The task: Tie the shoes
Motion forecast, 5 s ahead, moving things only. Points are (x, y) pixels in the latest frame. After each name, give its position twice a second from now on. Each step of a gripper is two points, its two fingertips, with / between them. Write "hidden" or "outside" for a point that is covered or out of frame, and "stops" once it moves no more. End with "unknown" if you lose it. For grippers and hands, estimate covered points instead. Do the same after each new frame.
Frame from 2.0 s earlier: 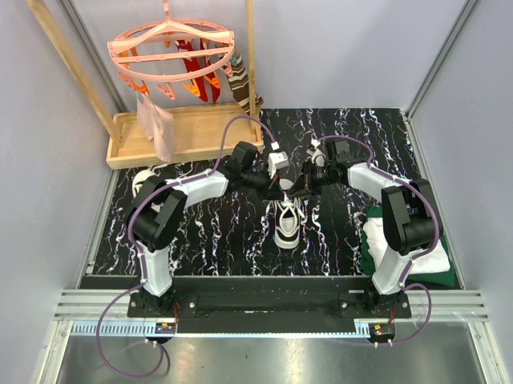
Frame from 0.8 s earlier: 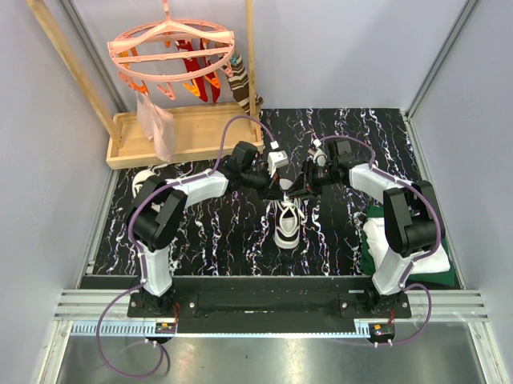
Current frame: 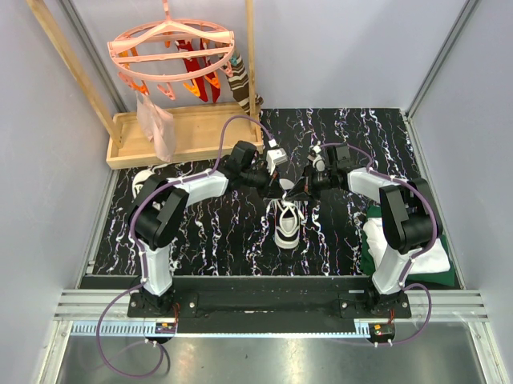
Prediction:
robot's left gripper: (287, 197)/(287, 197) (281, 194)/(283, 198) (269, 186)/(274, 193) (265, 179)/(279, 183) (268, 184)/(282, 182) (277, 187)/(285, 185) (278, 185)/(278, 185) (272, 190)/(272, 190) (269, 192)/(269, 192) stops
robot's right gripper: (286, 198)/(286, 198) (289, 197)/(289, 197) (292, 197)/(292, 197) (293, 200)/(293, 200) (294, 200)/(294, 200) (294, 200)/(294, 200) (297, 199)/(297, 199) (307, 206)/(307, 206) (314, 207)/(314, 207) (317, 209)/(317, 209) (320, 211)/(320, 211)

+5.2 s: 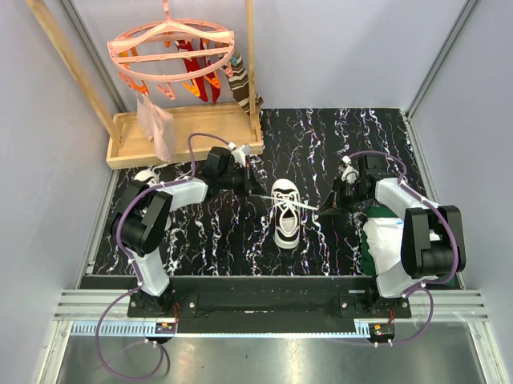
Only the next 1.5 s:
robot's left gripper: (265, 193)/(265, 193) (264, 194)/(268, 194) (260, 180)/(272, 184) (219, 156)/(239, 174)
robot's right gripper: (319, 212)/(319, 212) (317, 211)/(318, 211) (306, 180)/(319, 186) (320, 178)/(339, 173)

